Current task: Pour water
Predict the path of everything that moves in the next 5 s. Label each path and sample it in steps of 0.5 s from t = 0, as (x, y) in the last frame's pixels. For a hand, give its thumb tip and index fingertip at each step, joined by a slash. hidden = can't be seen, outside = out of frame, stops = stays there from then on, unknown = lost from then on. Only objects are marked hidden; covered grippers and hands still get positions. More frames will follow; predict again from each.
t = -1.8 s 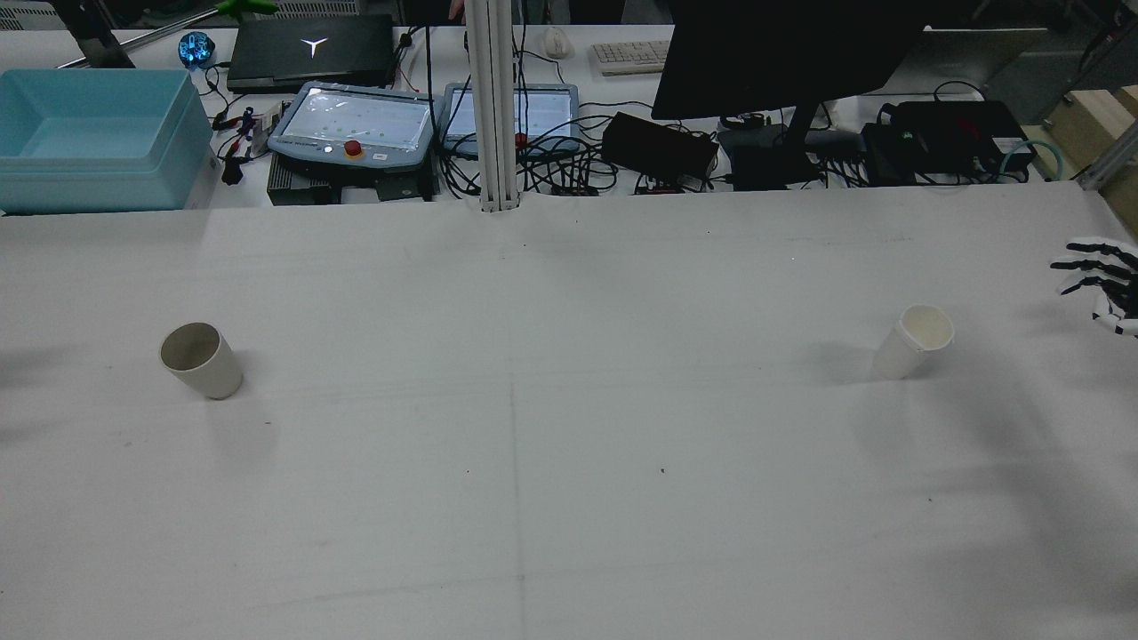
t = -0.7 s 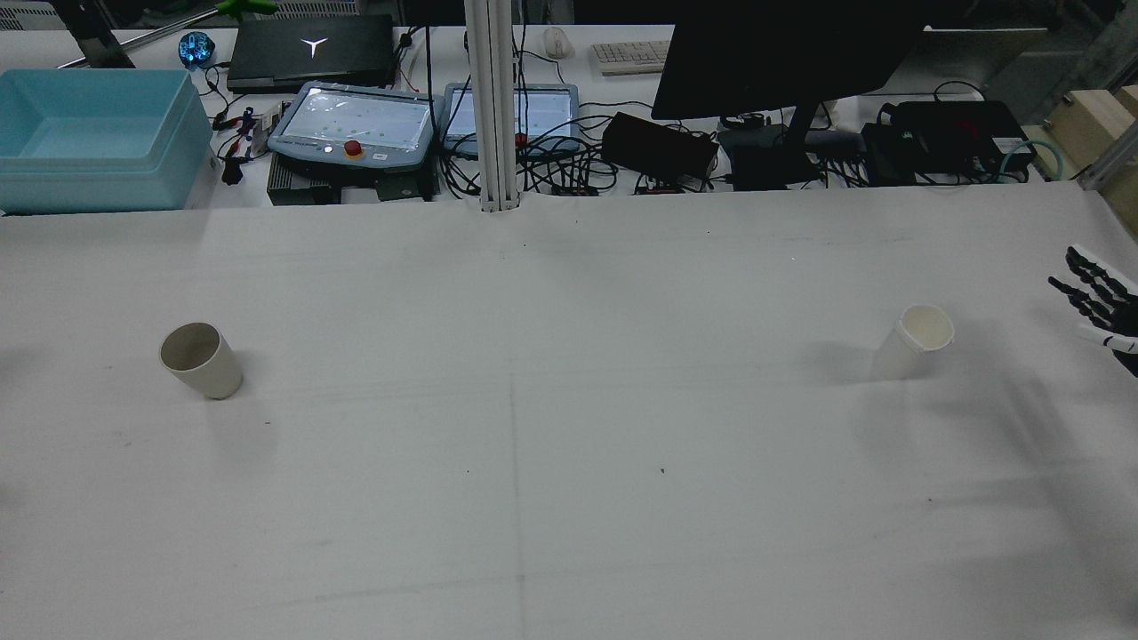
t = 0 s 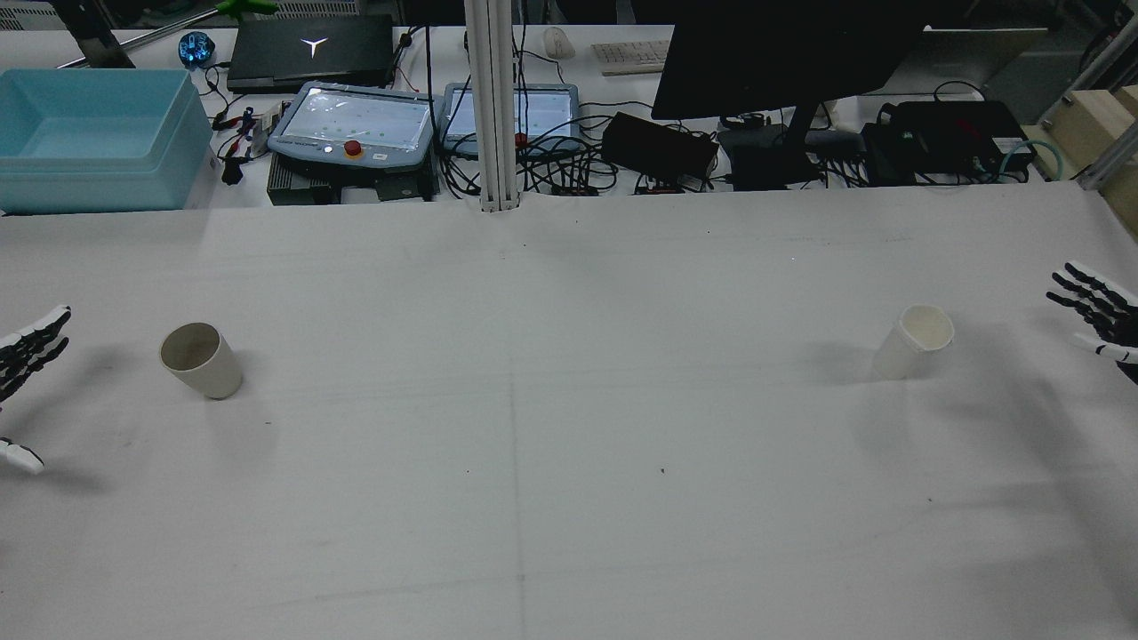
beige paper cup: (203, 361) (203, 361) (203, 361) (203, 361) (209, 358) (216, 357) (211, 361) (196, 357) (185, 345) (179, 340) (175, 341)
left robot hand: (41, 468)/(68, 309) (93, 454)/(121, 308) (146, 441)/(174, 306) (186, 435)/(210, 302) (219, 425)/(236, 294) (242, 414)/(254, 295) (246, 407)/(256, 307) (237, 387)/(247, 309) (231, 374)/(242, 298) (225, 371)/(238, 292) (221, 372)/(233, 293)
right robot hand: (1076, 336)/(1067, 263) (1076, 338)/(1067, 265) (1076, 339)/(1067, 266) (1080, 344)/(1072, 271) (1095, 358)/(1086, 285) (1110, 371)/(1103, 297) (1110, 362)/(1103, 288) (1094, 337)/(1084, 262) (1059, 329)/(1044, 254) (1013, 337)/(999, 257) (989, 351)/(975, 263)

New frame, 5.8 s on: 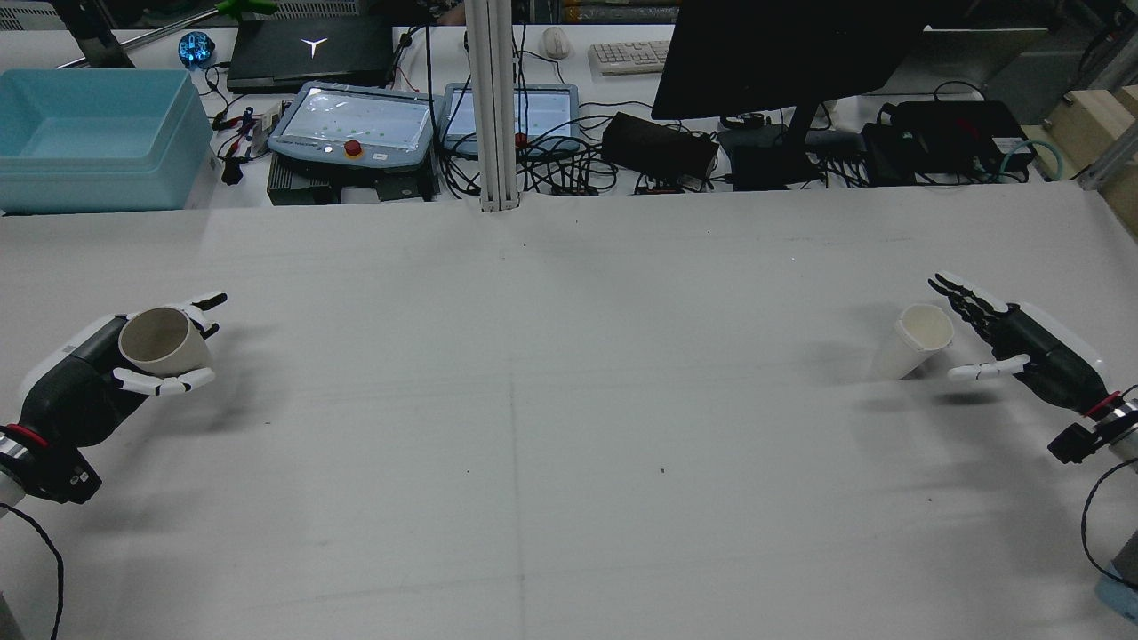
beige paper cup: (167, 343) (158, 347) (149, 350) (149, 348) (212, 343) (334, 369) (428, 374) (495, 346) (526, 325) (526, 317) (425, 335)
white paper cup: (912, 341) (898, 334) (886, 326) (896, 311) (912, 239) (883, 119) (781, 76) (651, 160) (636, 219) (727, 189) (971, 154)
left robot hand: (213, 375)/(226, 295) (204, 377)/(217, 297) (195, 379)/(209, 298) (197, 377)/(211, 296) (258, 377)/(269, 297) (373, 407)/(383, 327) (463, 413)/(473, 336) (530, 386)/(536, 310) (563, 367)/(568, 290) (565, 359)/(571, 281) (464, 372)/(477, 294)
right robot hand: (950, 373)/(937, 274) (917, 369)/(892, 275) (888, 364)/(851, 276) (894, 354)/(849, 267) (906, 288)/(855, 186) (870, 181)/(809, 68) (760, 144)/(689, 33) (643, 227)/(564, 127) (631, 277)/(558, 174) (705, 249)/(644, 125) (940, 205)/(924, 62)

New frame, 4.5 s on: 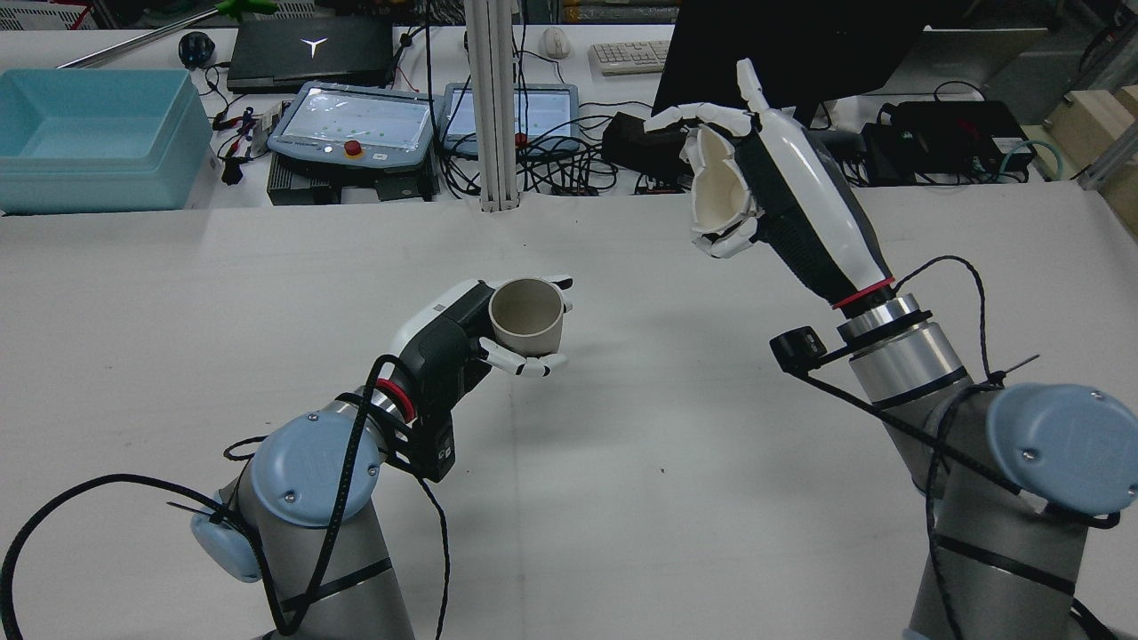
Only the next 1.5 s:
beige paper cup: (526, 316) (422, 335) (228, 351) (158, 360)
white paper cup: (729, 188) (974, 155) (1086, 197) (1112, 267)
left robot hand: (565, 359)/(571, 281) (461, 372)/(474, 294) (269, 380)/(290, 308) (200, 389)/(216, 315)
right robot hand: (706, 249)/(645, 124) (942, 205)/(926, 63) (1060, 228)/(1048, 114) (1093, 294)/(1078, 201)

